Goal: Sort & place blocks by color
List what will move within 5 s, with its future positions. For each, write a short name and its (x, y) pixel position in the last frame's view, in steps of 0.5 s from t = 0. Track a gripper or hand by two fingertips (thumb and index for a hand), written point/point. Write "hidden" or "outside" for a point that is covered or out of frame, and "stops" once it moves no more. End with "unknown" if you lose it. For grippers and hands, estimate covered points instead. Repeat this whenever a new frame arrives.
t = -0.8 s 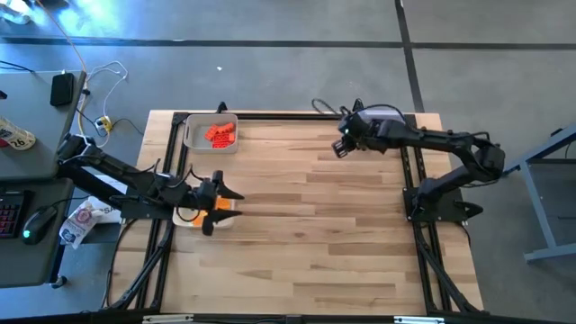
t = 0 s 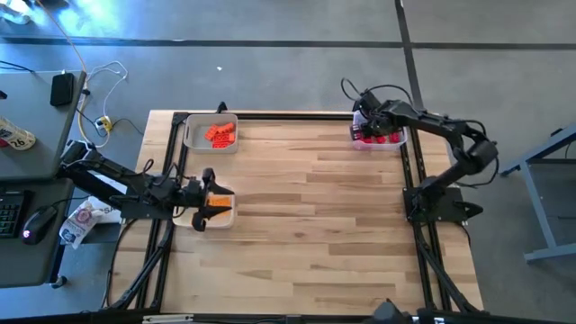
robot's left gripper: (234, 195)/(232, 208) (235, 189)/(234, 203) (236, 180)/(235, 194) (232, 174)/(230, 188) (227, 174)/(226, 188) (226, 177)/(224, 190) (226, 177)/(225, 191) (229, 177)/(228, 190) stops
robot's right gripper: (367, 134)/(373, 133) (364, 137)/(376, 134) (358, 134)/(369, 129) (363, 134)/(372, 125) (365, 154)/(371, 145) (360, 163)/(364, 153) (358, 172)/(361, 162) (358, 177)/(361, 166) (358, 179)/(362, 168) stops

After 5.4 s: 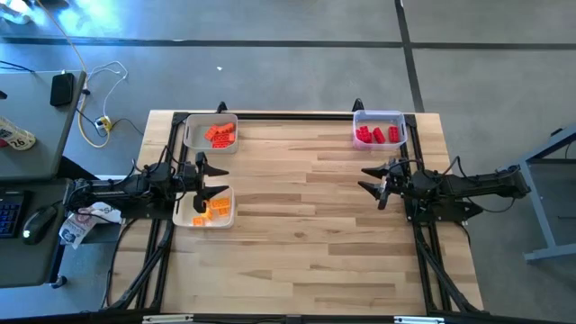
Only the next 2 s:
human hand: outside outside outside (0, 263)/(3, 247) (16, 237)/(30, 220)

